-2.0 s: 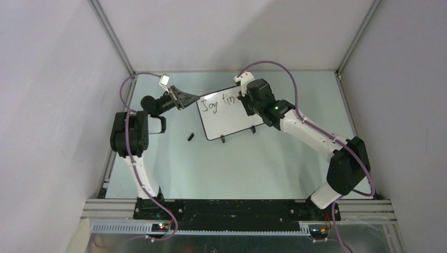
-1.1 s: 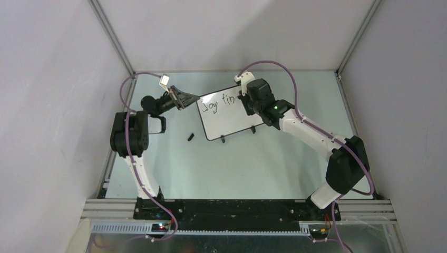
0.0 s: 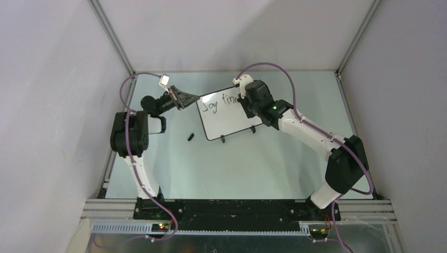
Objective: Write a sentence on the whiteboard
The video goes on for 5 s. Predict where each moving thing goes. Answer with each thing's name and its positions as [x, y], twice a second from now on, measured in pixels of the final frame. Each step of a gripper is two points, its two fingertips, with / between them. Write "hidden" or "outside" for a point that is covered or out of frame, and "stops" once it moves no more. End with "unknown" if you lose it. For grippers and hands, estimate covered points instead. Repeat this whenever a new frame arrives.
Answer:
white marker pen: [239, 100] [238, 95] [237, 91] [240, 91] [242, 93] [242, 97] [244, 93] [244, 94] [243, 95] [242, 97] [241, 98]
robot's right gripper: [247, 107]/[247, 107] [246, 102]/[247, 102] [244, 97]/[245, 97] [246, 97]/[246, 97] [248, 99]/[248, 99] [248, 104]/[249, 103] [251, 101]/[251, 101] [250, 102]/[251, 101] stops

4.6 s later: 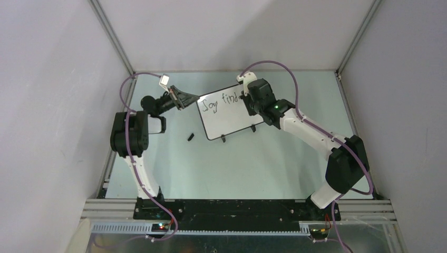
white marker pen: [242, 97] [241, 98] [244, 99] [258, 99] [269, 96] [260, 107] stops
robot's left gripper: [199, 97]/[199, 97] [199, 97]/[199, 97] [199, 97]/[199, 97] [200, 97]/[200, 97] [202, 93]/[202, 93] [209, 95]/[209, 95] [205, 95]/[205, 95] [203, 97]/[203, 98] [189, 97]/[192, 98] [165, 99]/[176, 95] [168, 106]/[177, 100]
robot's right gripper: [249, 104]/[250, 104] [249, 105]/[249, 105] [248, 106]/[248, 106] [258, 103]/[259, 103] [276, 101]/[276, 101] [264, 111]/[264, 111] [255, 116]/[256, 116] [257, 114]/[257, 114] [267, 113]/[267, 113] stops

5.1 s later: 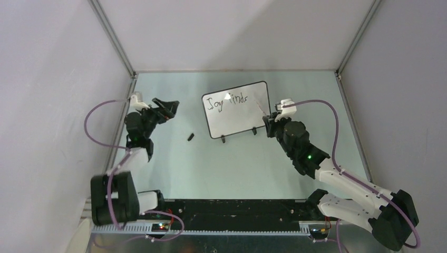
white marker pen: [262, 110] [259, 111] [257, 114] [261, 112] [266, 105] [266, 98] [262, 98] [260, 101] [260, 103] [261, 99] [261, 99]
robot's left gripper: [165, 106]/[177, 102] [168, 110]/[182, 104] [182, 102]/[195, 101] [188, 98]/[200, 99] [198, 96]/[205, 98] [202, 97]/[207, 99] [205, 101]/[208, 102] stops
robot's right gripper: [265, 116]/[266, 116] [263, 118]/[264, 117] [260, 120]/[261, 120] [267, 115]/[268, 115] [268, 115]/[269, 115] [269, 94]/[269, 94] [264, 100]/[265, 100] [265, 102]/[266, 102] [265, 110]/[265, 110] [268, 97]/[268, 97] [265, 105]/[266, 105]

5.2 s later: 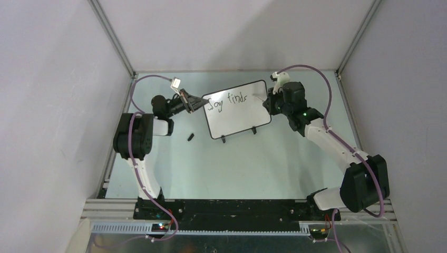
white marker pen: [261, 100] [263, 86] [260, 93] [259, 99] stops
robot's right gripper: [265, 103]/[266, 103] [268, 89]/[269, 89] [266, 97]/[266, 97] [262, 102]/[263, 102] stops

